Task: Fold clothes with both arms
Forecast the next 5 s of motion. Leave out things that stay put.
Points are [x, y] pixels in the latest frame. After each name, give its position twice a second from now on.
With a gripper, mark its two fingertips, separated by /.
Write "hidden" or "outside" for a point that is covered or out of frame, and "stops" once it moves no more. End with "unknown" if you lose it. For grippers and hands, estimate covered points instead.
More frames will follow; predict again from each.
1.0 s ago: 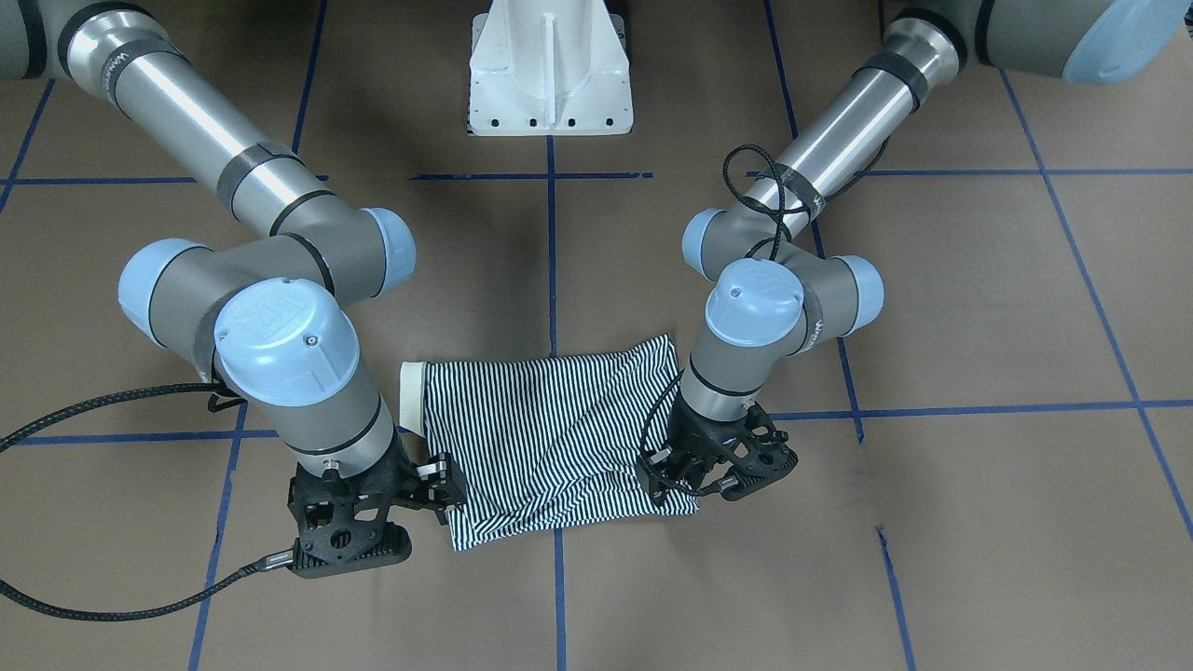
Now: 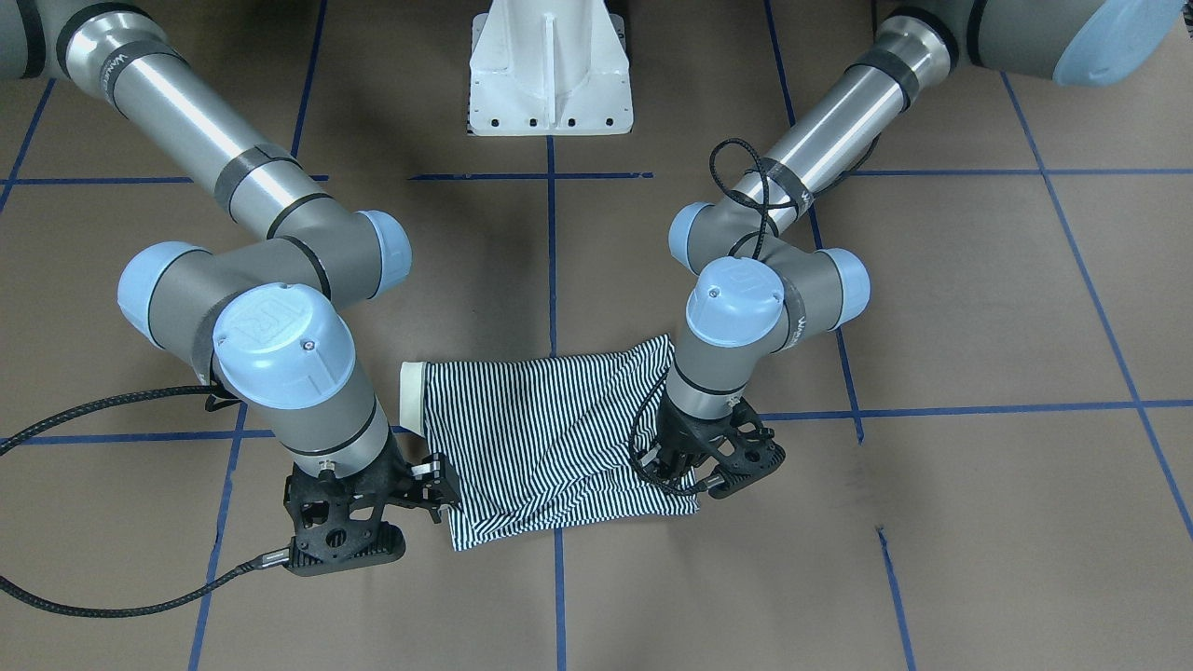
robot's left gripper: [666, 490]/[666, 490] [693, 510]/[693, 510] [709, 520]/[709, 520] [729, 507]/[691, 526] [851, 446]/[782, 460] [1033, 401]/[950, 401] outside/[1135, 361] outside/[1191, 302] outside/[1185, 294] outside outside
robot's right gripper: [437, 519]/[353, 533] [434, 519]/[349, 533] [431, 520]/[346, 533] [420, 525]/[334, 539] [250, 511]/[162, 522] outside outside outside outside outside outside

